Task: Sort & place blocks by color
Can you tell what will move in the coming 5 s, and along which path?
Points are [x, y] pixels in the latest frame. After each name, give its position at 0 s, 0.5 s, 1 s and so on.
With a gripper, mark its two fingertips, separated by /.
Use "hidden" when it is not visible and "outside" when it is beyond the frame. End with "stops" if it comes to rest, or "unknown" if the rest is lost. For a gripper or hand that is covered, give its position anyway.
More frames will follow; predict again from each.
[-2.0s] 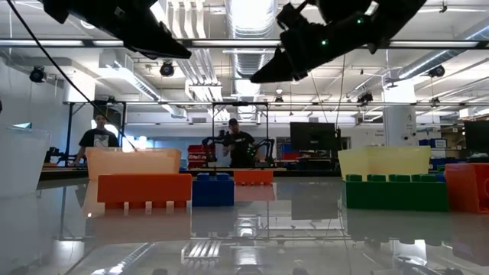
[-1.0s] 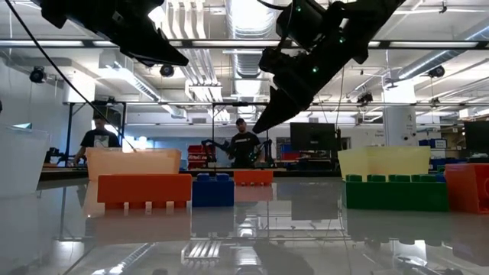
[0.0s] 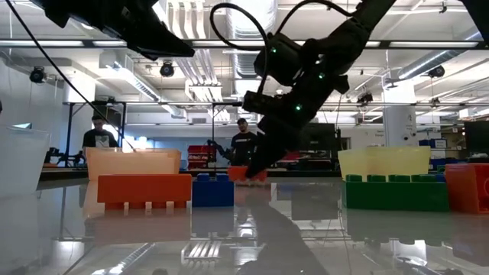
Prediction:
orange toy block: [247, 174] [294, 132] [368, 123] [370, 147] hidden hidden hidden hidden hidden hidden hidden
robot's left gripper: [192, 54]/[191, 53] [195, 34]/[196, 34] [194, 39]/[195, 39] [194, 38]/[195, 39] [194, 39]/[195, 39] [196, 44]/[197, 44] stops
robot's right gripper: [246, 172]/[248, 171] [299, 130]/[304, 128] [363, 127]/[372, 126] [361, 148]/[371, 148] [356, 158]/[374, 157] [336, 127]/[352, 131] [347, 95]/[356, 107] [486, 128]/[472, 134] [466, 162]/[443, 160] [462, 194]/[443, 188] [450, 187]/[439, 184]

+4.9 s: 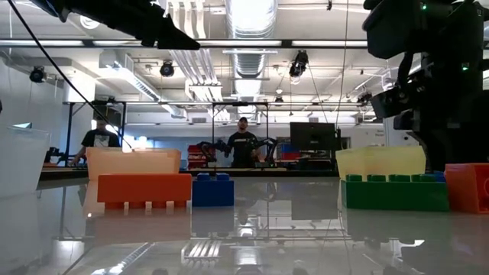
blue toy block: hidden hidden [272, 69] [252, 41] [253, 41] [253, 45] [253, 46] stops
robot's left gripper: [197, 47]/[198, 47] [197, 46]/[198, 46] [202, 41]/[202, 40] [214, 50]/[214, 47] [232, 63]/[235, 48] [246, 62]/[248, 45] [259, 57]/[262, 39] [260, 57]/[263, 42] [260, 55]/[262, 46] [260, 56]/[262, 46] [258, 61]/[260, 52]
robot's right gripper: [455, 192]/[444, 188] [330, 117]/[327, 122] [260, 37]/[260, 46] [249, 21]/[249, 30] [249, 19]/[250, 28] [248, 24]/[249, 33] [248, 27]/[249, 35] [248, 27]/[249, 36] [248, 27]/[249, 35] [247, 26]/[249, 38] [248, 19]/[250, 40]

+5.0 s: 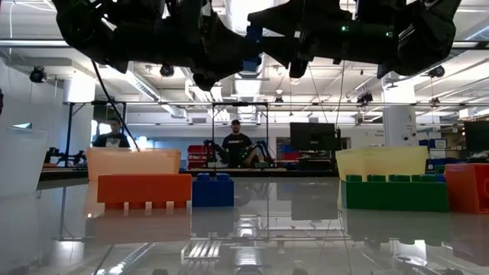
blue toy block: [252, 49] [182, 105] [143, 136] [137, 143] hidden hidden hidden hidden hidden hidden hidden
green toy block: hidden hidden hidden hidden hidden hidden hidden hidden [389, 123] [276, 27] [259, 25]
robot's left gripper: [258, 61]/[260, 52] [172, 113]/[177, 115] [131, 144]/[136, 146] [131, 145]/[136, 148] [134, 138]/[142, 142] [167, 91]/[175, 87] [179, 60]/[185, 50] [195, 55]/[200, 43] [216, 52]/[222, 38] [245, 47]/[249, 28] [266, 38]/[268, 18]
robot's right gripper: [248, 19]/[250, 40] [263, 24]/[268, 41] [266, 30]/[270, 46] [266, 30]/[270, 46] [274, 41]/[279, 60] [386, 126]/[397, 129] [447, 164]/[453, 159] [443, 182]/[444, 180] [348, 119]/[350, 122] [269, 12]/[269, 18] [251, 11]/[251, 17]

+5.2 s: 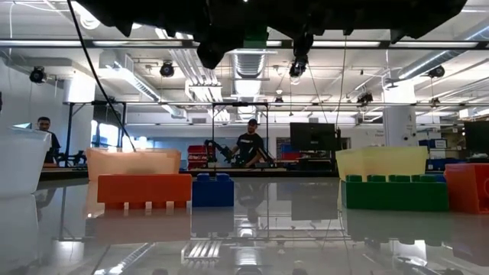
green toy block: [256, 24] [199, 67] [118, 86] [4, 70] hidden hidden hidden hidden hidden hidden hidden
robot's left gripper: [266, 35]/[267, 22] [256, 56]/[258, 48] [85, 84]/[84, 79] outside outside outside [84, 80]/[60, 68] [138, 70]/[120, 66] [146, 68]/[129, 67] [136, 76]/[118, 76] [128, 82]/[108, 83]
robot's right gripper: [252, 8]/[252, 14] outside/[257, 17] outside/[270, 19] [270, 4]/[270, 24] [270, 5]/[270, 25] [270, 5]/[270, 25] [272, 8]/[271, 33] [324, 56]/[325, 79] outside outside outside

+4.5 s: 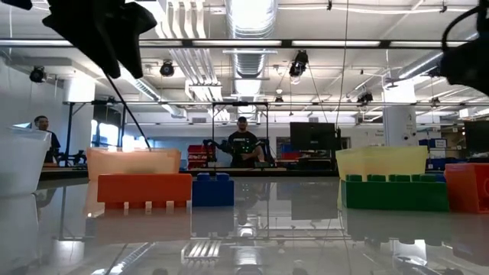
robot's left gripper: [136, 76]/[118, 76] [128, 82]/[108, 83] [128, 82]/[109, 84] [129, 82]/[111, 83] [130, 82]/[113, 82] [131, 81]/[113, 82] [140, 78]/[124, 81] [170, 56]/[158, 59] [179, 50]/[168, 52] [184, 51]/[176, 52] [185, 55]/[177, 57]
robot's right gripper: outside outside outside outside outside outside outside outside outside [475, 172]/outside [451, 169]/[476, 167]

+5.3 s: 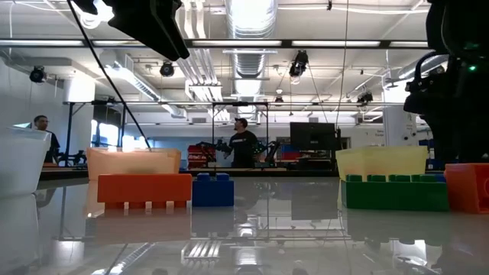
blue toy block: hidden hidden hidden hidden hidden hidden hidden hidden [419, 159] [284, 47] [264, 28]
robot's left gripper: [185, 56]/[177, 58] [185, 57]/[177, 59] [183, 61]/[174, 64] [182, 62]/[173, 65] [182, 62]/[172, 66] [182, 62]/[173, 66] [182, 62]/[173, 66] [182, 62]/[173, 66] [191, 57]/[183, 58] [229, 46]/[229, 44] [244, 30]/[247, 23]
robot's right gripper: [444, 170]/[466, 168] [482, 144]/outside outside outside outside [465, 150]/[464, 150] outside/[470, 159] outside/[477, 181] [422, 165]/[415, 164] [274, 36]/[274, 43] [255, 29]/[255, 36]

